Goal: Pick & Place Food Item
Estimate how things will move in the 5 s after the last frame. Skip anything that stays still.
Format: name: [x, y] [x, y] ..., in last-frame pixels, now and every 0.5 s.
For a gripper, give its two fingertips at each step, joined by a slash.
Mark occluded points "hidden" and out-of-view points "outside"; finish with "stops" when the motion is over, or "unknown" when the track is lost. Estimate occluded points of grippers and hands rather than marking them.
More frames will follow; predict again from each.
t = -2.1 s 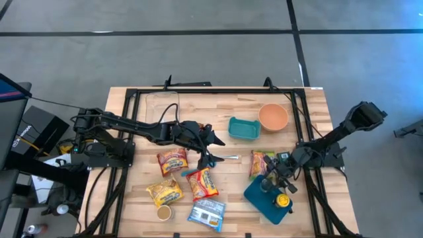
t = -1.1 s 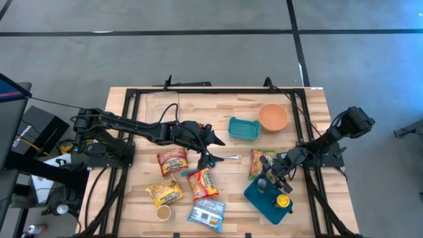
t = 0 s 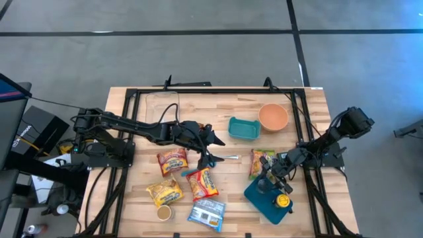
robot's left gripper: [225, 146]/[224, 160] [225, 146]/[224, 160] [225, 146]/[224, 160] [225, 146]/[224, 160] [225, 146]/[224, 160] [232, 138]/[231, 153] [234, 128]/[231, 145] [234, 129]/[232, 146] [231, 134]/[230, 150] [212, 117]/[217, 131] [209, 118]/[212, 131]
robot's right gripper: [263, 192]/[256, 183] [264, 193]/[256, 183] [264, 192]/[256, 182] [259, 174]/[254, 162] [259, 163]/[255, 151] [255, 155]/[253, 144] [250, 150]/[251, 144] [249, 152]/[249, 147] [248, 152]/[249, 147] [247, 140]/[248, 136] [245, 134]/[247, 130]

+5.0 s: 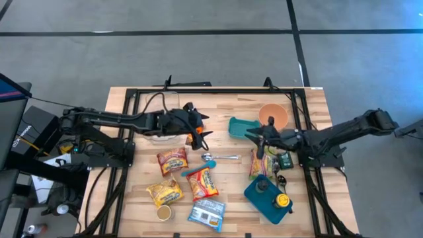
robot's left gripper: [209, 118]/[212, 131] [208, 121]/[211, 131] [214, 128]/[215, 136] [216, 141]/[217, 147] [217, 146]/[218, 153] [217, 150]/[217, 156] [217, 152]/[218, 159] [215, 154]/[216, 161] stops

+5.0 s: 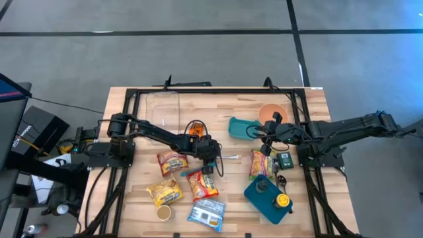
silver metal spoon: [221, 157] [220, 155] [224, 144] [230, 131] [232, 124] [233, 122] [233, 122] [233, 122] [233, 122] [237, 119] [247, 117]
robot's left gripper: [216, 157]/[216, 157] [216, 155]/[216, 156] [219, 144]/[219, 144] [224, 132]/[224, 132] [226, 124]/[227, 125] [227, 124]/[227, 124] [227, 124]/[228, 124] [227, 124]/[228, 124] [227, 124]/[228, 124] [227, 122]/[228, 125] [227, 119]/[230, 126]
robot's right gripper: [253, 133]/[255, 129] [253, 133]/[255, 129] [253, 133]/[255, 129] [255, 123]/[257, 120] [260, 116]/[261, 115] [251, 119]/[252, 118] [246, 117]/[247, 116] [243, 114]/[244, 114] [243, 114]/[243, 113] [246, 112]/[246, 112] [259, 110]/[259, 110]

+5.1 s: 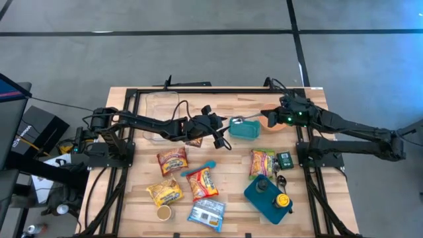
silver metal spoon: [249, 117] [254, 122] [252, 125] [249, 125] [248, 126] [247, 126] [246, 127] [246, 127] stops
robot's left gripper: [227, 119]/[230, 126] [228, 119]/[230, 125] [228, 119]/[230, 125] [228, 119]/[230, 125] [228, 119]/[230, 125] [228, 119]/[230, 125] [228, 119]/[230, 125] [228, 119]/[230, 125] [227, 120]/[230, 126] [219, 129]/[221, 135] [209, 140]/[211, 146]
robot's right gripper: [262, 111]/[262, 111] [264, 118]/[264, 118] [264, 124]/[264, 124] [262, 123]/[262, 123] [259, 124]/[259, 124] [258, 124]/[259, 124] [258, 124]/[260, 124] [258, 125]/[259, 124] [254, 124]/[256, 123] stops

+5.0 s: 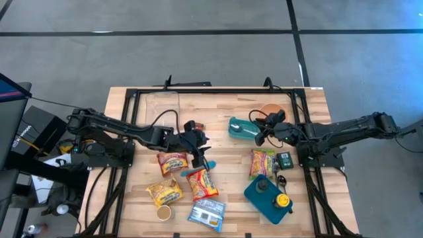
blue plastic spoon: [200, 169] [200, 169] [200, 169] [200, 169] [200, 169] [200, 169] [200, 168] [201, 165] [203, 160] stops
robot's left gripper: [209, 140]/[211, 146] [203, 143]/[205, 149] [206, 151]/[207, 157] [203, 158]/[204, 164] [203, 159]/[204, 165] [203, 160]/[204, 166] [203, 161]/[204, 167] [205, 154]/[207, 159] stops

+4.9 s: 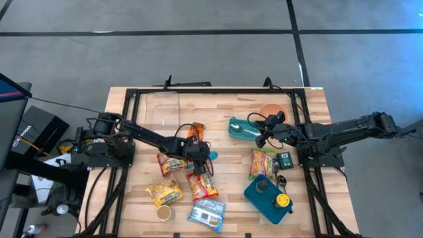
blue plastic spoon: [202, 161] [202, 161] [202, 161] [204, 160] [206, 158] [216, 148] [227, 136] [237, 127] stops
robot's left gripper: [203, 154]/[205, 160] [203, 155]/[205, 161] [204, 156]/[205, 161] [206, 158]/[206, 159] [208, 156]/[209, 157] [222, 153]/[222, 154] [232, 136]/[233, 137] [236, 126]/[237, 127] stops
robot's right gripper: [254, 124]/[256, 122] [254, 124]/[256, 122] [254, 124]/[256, 122] [254, 124]/[256, 122] [254, 124]/[256, 122] [254, 124]/[256, 122] [255, 125]/[256, 123] [247, 132]/[247, 131] [244, 136]/[244, 133] [234, 140]/[235, 130] [227, 139]/[228, 129]

